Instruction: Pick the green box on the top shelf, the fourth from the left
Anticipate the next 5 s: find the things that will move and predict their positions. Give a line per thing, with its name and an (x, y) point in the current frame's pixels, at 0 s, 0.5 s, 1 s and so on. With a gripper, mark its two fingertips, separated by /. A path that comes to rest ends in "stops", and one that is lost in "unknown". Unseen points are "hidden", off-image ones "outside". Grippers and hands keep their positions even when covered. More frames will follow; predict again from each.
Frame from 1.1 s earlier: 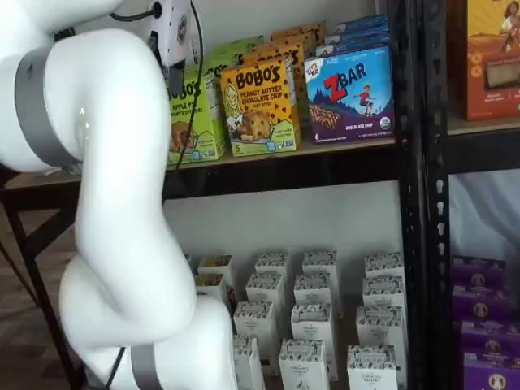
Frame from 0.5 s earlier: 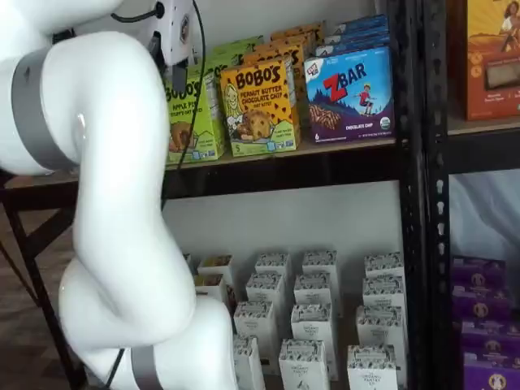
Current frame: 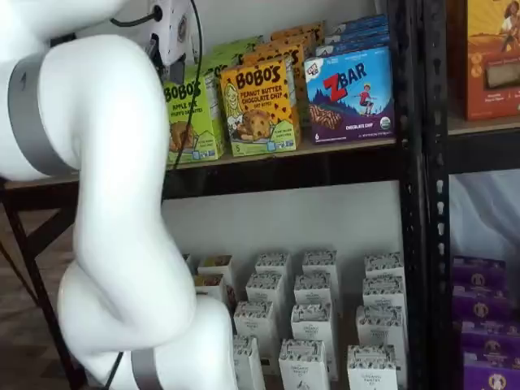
white gripper with black fingers: (178, 85)/(162, 86) (184, 77)/(166, 82) (191, 68)/(170, 77) (197, 66)/(175, 76) (201, 73)/(180, 80) (200, 80)/(180, 86) (198, 85)/(180, 91) (197, 90)/(179, 95) (195, 94)/(179, 98) (192, 96)/(180, 99) (190, 97)/(182, 100)

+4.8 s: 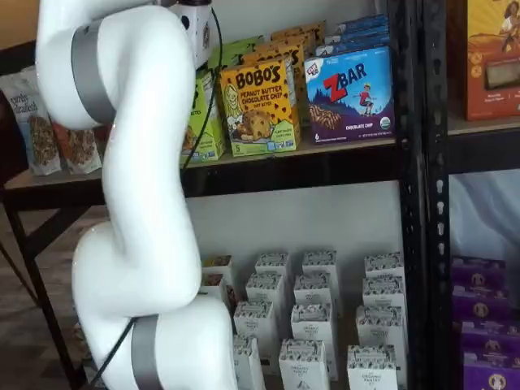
green Bobo's apple pie box: (187, 120) (187, 120) (186, 120) (186, 120) (185, 120) (183, 120) (182, 117) (180, 116) stops
white gripper with black fingers: (191, 97)/(181, 100) (189, 97)/(182, 100) (188, 97)/(182, 100) (188, 97)/(182, 100) (188, 97)/(181, 99) (184, 94)/(178, 97) (181, 90)/(174, 92) (178, 89)/(171, 91) (175, 87)/(169, 90) (173, 85)/(166, 88) (178, 87)/(172, 91)

